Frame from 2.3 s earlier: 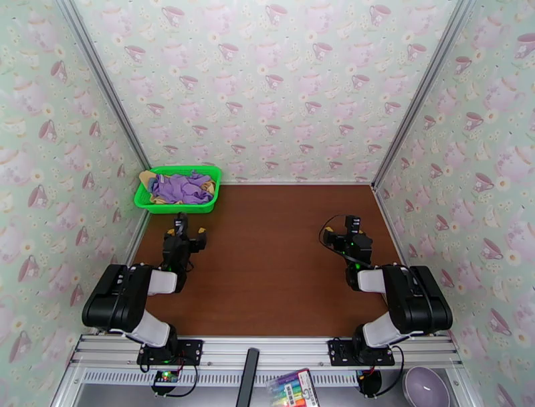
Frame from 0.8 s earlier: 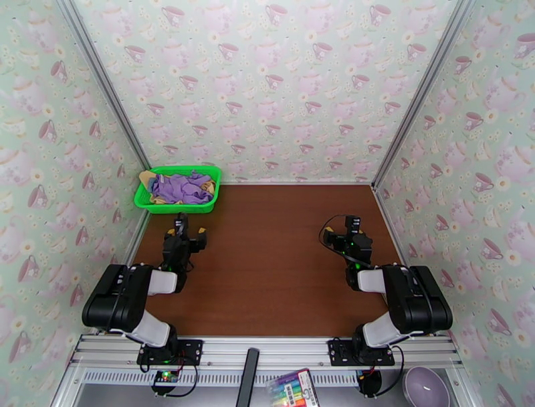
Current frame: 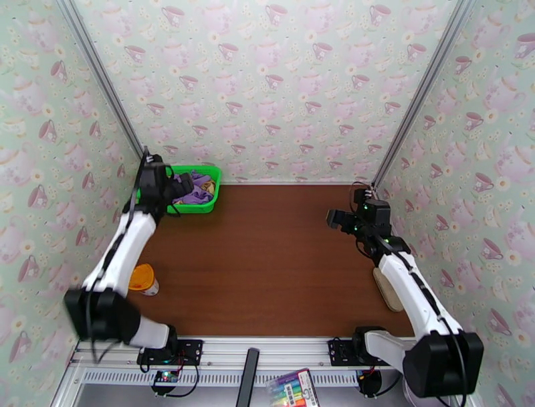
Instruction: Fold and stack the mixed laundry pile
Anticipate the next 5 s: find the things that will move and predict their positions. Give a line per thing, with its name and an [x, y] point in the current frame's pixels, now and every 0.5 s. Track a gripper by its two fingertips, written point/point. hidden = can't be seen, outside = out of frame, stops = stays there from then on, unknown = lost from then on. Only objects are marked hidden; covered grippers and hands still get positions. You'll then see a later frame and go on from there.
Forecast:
purple T-shirt: [181, 189] [181, 189] [181, 189] [181, 189] [181, 185] [188, 176] [212, 191] [237, 180] [237, 184] [237, 188] [238, 201]
left gripper: [160, 179]/[191, 177] [174, 188]/[196, 186] [180, 191]/[194, 188] [183, 188]/[186, 188] [179, 165]/[182, 165] [181, 149]/[184, 149] [201, 145]/[201, 142] [223, 153]/[222, 150] [223, 154]/[222, 150] [223, 154]/[222, 151] [215, 160]/[214, 157]
right gripper: [329, 218]/[356, 220] [322, 223]/[349, 226] [322, 224]/[349, 226] [323, 224]/[349, 226] [320, 223]/[347, 225] [318, 222]/[343, 224] [260, 234]/[278, 217] [222, 238]/[238, 226] [220, 230]/[231, 223] [219, 223]/[224, 220] [263, 218]/[265, 215]

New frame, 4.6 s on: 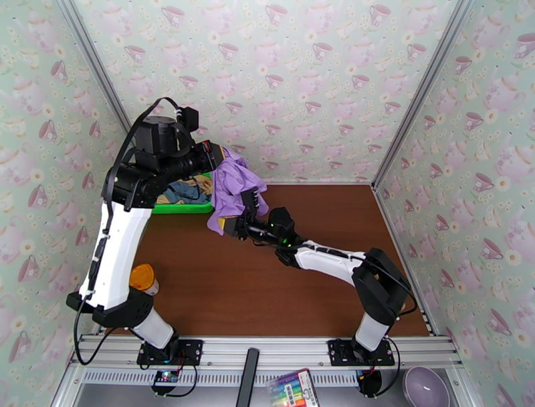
purple T-shirt: [237, 189] [238, 204] [260, 226] [271, 242] [273, 255] [275, 267] [276, 270] [276, 268] [280, 257] [291, 234] [297, 241]
left gripper: [223, 154]/[222, 151] [212, 162]/[211, 158] [223, 205]/[221, 193] [238, 230]/[239, 216] [257, 242]/[262, 230] [275, 255]/[285, 245] [279, 256]/[285, 250] [276, 244]/[279, 242] [258, 225]/[260, 222] [227, 214]/[227, 210] [230, 221]/[234, 214]
right gripper: [219, 221]/[222, 219] [274, 218]/[276, 214] [294, 219]/[296, 216] [304, 220]/[306, 218] [308, 222]/[311, 220] [313, 224]/[315, 222] [313, 224]/[316, 223] [315, 224]/[317, 222] [333, 217]/[336, 214] [375, 201]/[377, 197] [359, 204]/[361, 201]

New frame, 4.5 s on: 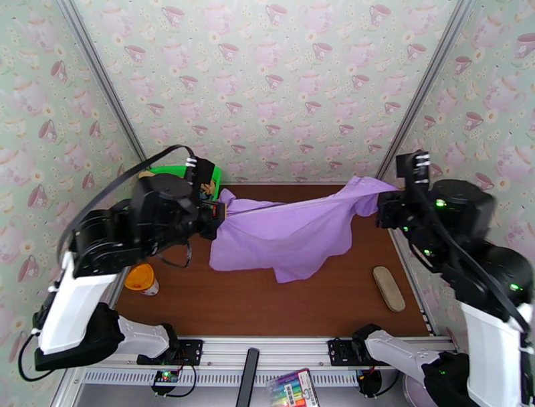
purple T-shirt: [292, 232] [297, 242] [302, 251] [305, 256] [305, 256] [305, 256] [303, 254] [278, 237] [280, 251] [281, 265] [280, 270]
left gripper: [225, 214]/[225, 209] [230, 221]/[234, 215] [235, 229]/[244, 220] [243, 239]/[253, 228] [247, 239]/[254, 233] [247, 231]/[250, 229] [243, 224]/[245, 222] [203, 188]/[205, 185] [202, 199]/[204, 195] [202, 209]/[203, 205] [207, 216]/[209, 213]
right gripper: [378, 200]/[380, 196] [358, 204]/[360, 201] [338, 208]/[340, 207] [327, 211]/[330, 210] [328, 211]/[331, 211] [329, 212]/[331, 211] [329, 212]/[332, 211] [336, 195]/[338, 193] [328, 194]/[331, 192] [321, 194]/[324, 191] [312, 197]/[318, 197]

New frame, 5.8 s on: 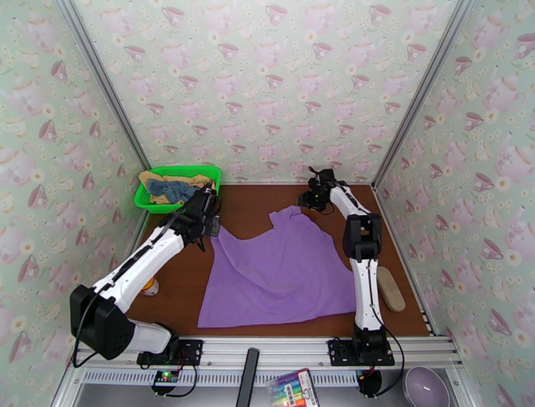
purple T-shirt: [278, 275] [278, 275] [278, 275] [278, 275] [275, 267] [282, 208] [296, 265] [296, 289] [282, 273] [275, 259] [277, 252]
left gripper: [217, 226]/[219, 224] [217, 227]/[220, 225] [218, 227]/[221, 225] [219, 229]/[221, 228] [210, 209]/[213, 207] [175, 197]/[175, 193] [145, 216]/[143, 212] [162, 221]/[161, 217] [203, 214]/[204, 212] [218, 208]/[221, 207] [220, 202]/[228, 201]
right gripper: [298, 203]/[308, 209] [296, 204]/[306, 210] [294, 205]/[304, 211] [290, 209]/[293, 210] [300, 193]/[303, 193] [375, 170]/[378, 165] [442, 197]/[447, 192] [405, 198]/[409, 194] [329, 190]/[331, 188] [312, 191]/[315, 190] [317, 190]/[325, 190]

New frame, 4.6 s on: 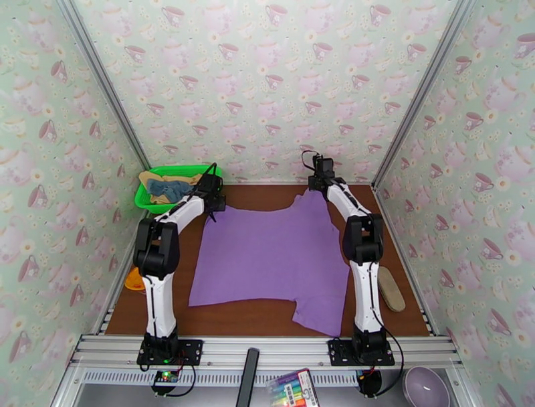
purple T-shirt: [275, 257] [278, 250] [279, 250] [281, 248] [283, 245] [285, 242] [285, 242] [284, 242] [282, 242] stops
left gripper: [220, 206]/[222, 205] [221, 201]/[230, 200] [217, 194]/[237, 193] [215, 214]/[233, 209] [212, 234]/[228, 226] [210, 254]/[223, 243] [208, 280]/[222, 270] [209, 294]/[218, 287] [209, 281]/[212, 278] [204, 262]/[206, 260] [202, 259]/[204, 256]
right gripper: [310, 189]/[313, 189] [320, 190]/[329, 190] [322, 189]/[339, 189] [322, 198]/[339, 200] [323, 206]/[339, 210] [324, 214]/[339, 220] [321, 218]/[338, 223] [320, 222]/[338, 228] [318, 238]/[334, 238] [320, 282]/[329, 268] [331, 314]/[334, 296]

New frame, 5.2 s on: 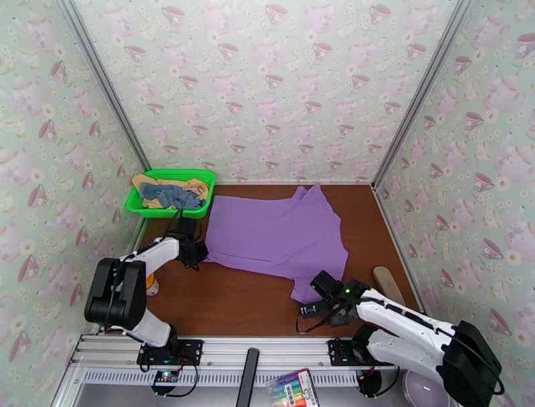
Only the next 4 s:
right gripper: [333, 318]/[335, 301] [331, 317]/[334, 299] [330, 312]/[332, 301] [329, 307]/[330, 303] [339, 291]/[340, 288] [338, 283]/[339, 280] [337, 275]/[338, 271] [331, 262]/[332, 258] [326, 255]/[328, 251]

